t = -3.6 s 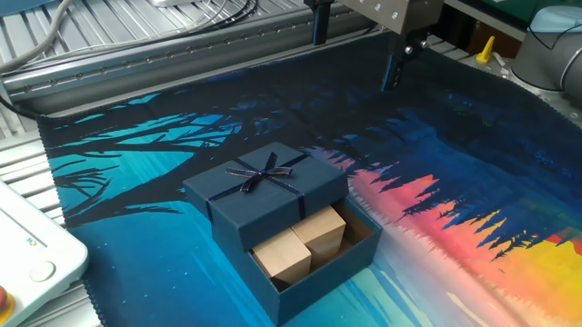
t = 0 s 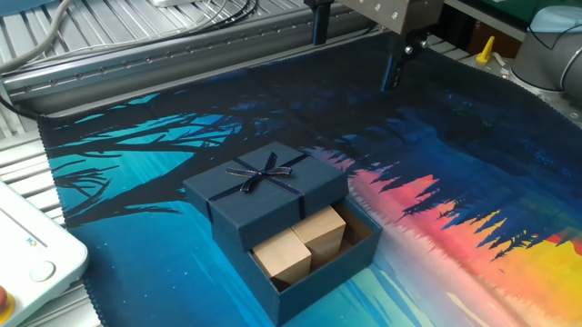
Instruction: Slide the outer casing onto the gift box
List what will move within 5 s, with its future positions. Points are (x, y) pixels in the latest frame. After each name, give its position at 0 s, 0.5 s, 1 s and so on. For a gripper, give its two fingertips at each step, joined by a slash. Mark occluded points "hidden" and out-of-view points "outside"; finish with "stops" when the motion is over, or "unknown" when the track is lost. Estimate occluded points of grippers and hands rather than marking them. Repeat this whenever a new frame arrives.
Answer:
robot gripper: (318, 44)/(387, 90) (321, 46)/(376, 94) (325, 52)/(358, 90) (321, 51)/(344, 76) (319, 54)/(330, 66) (318, 58)/(323, 62) (317, 57)/(320, 61) (320, 57)/(324, 60) (324, 56)/(328, 59) stops

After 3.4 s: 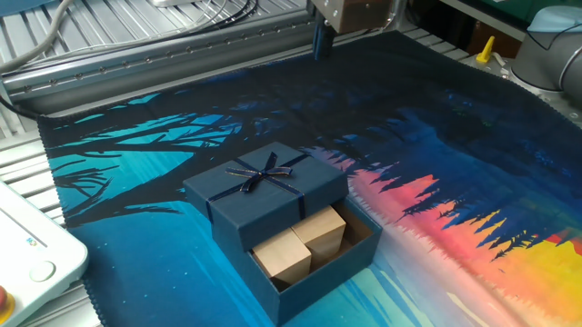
robot gripper: (319, 57)/(323, 60) (324, 56)/(328, 59) (325, 56)/(328, 59) (325, 56)/(329, 59) (306, 51)/(310, 53) (273, 43)/(276, 46) (233, 38)/(236, 41) (213, 42)/(216, 44) (210, 46)/(213, 48) (209, 51)/(212, 54) (206, 49)/(208, 52)

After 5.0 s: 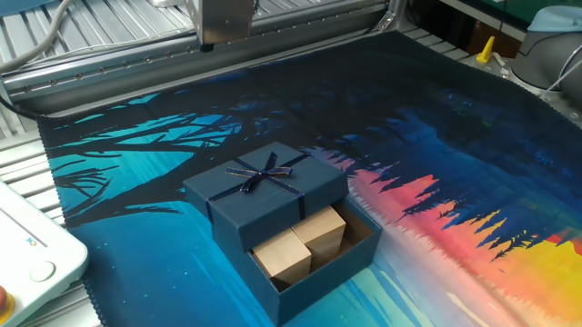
robot gripper: (206, 49)/(208, 52) (196, 66)/(199, 69) (198, 87)/(200, 90) (199, 114)/(202, 116) (198, 130)/(201, 133) (198, 145)/(201, 148) (200, 158)/(203, 161) (203, 164)/(206, 166) (207, 169)/(210, 172) (210, 173)/(212, 176) (212, 175)/(215, 178)

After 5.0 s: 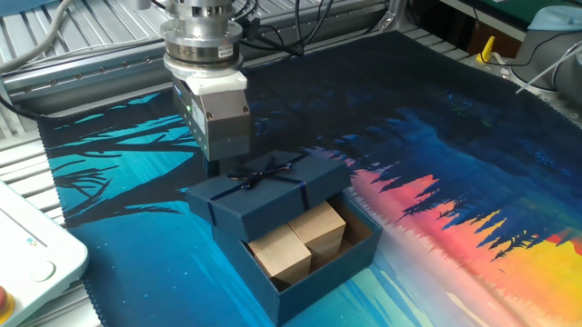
robot gripper: (212, 175)/(215, 178) (207, 171)/(210, 174) (205, 170)/(208, 173) (206, 174)/(209, 177) (211, 182)/(213, 185) (214, 185)/(217, 188) (217, 187)/(220, 190) (209, 180)/(212, 183) (198, 167)/(201, 170) (199, 164)/(201, 166) (199, 159)/(202, 162)

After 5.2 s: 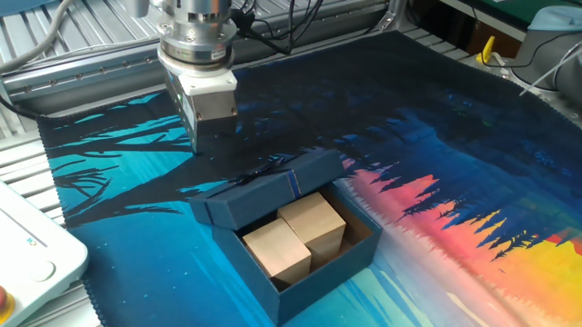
robot gripper: (199, 157)/(202, 160) (200, 157)/(202, 160) (205, 164)/(208, 167) (213, 174)/(216, 177) (219, 182)/(222, 185) (222, 186)/(225, 188) (224, 188)/(227, 190) (227, 190)/(229, 192) (229, 191)/(232, 194) stops

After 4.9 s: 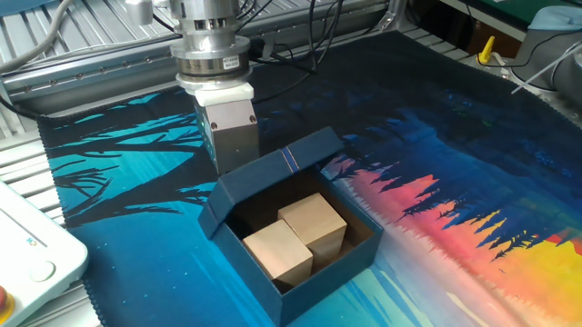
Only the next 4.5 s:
blue gift box lid with bow: (269, 183) (269, 185) (269, 188) (270, 197) (270, 204) (277, 212) (284, 218) (285, 219) (281, 216) (280, 212)
blue gift box base: (295, 242) (297, 244) (298, 246) (300, 249) (300, 249) (300, 249) (300, 249) (300, 249) (301, 249) (305, 249)
wooden cube: (280, 262) (282, 265) (285, 268) (288, 272) (288, 272) (289, 272) (289, 272) (289, 272) (291, 271) (296, 271)
wooden cube: (312, 233) (314, 235) (315, 237) (316, 238) (317, 238) (317, 238) (317, 238) (317, 238) (319, 238) (324, 237)
robot gripper: (233, 193)/(236, 195) (235, 191)/(238, 194) (236, 191)/(239, 194) (240, 195)/(243, 197) (245, 202)/(247, 205) (254, 214)/(257, 217) (264, 226)/(266, 229) (268, 231)/(270, 235) (266, 228)/(268, 231) (266, 223)/(269, 226)

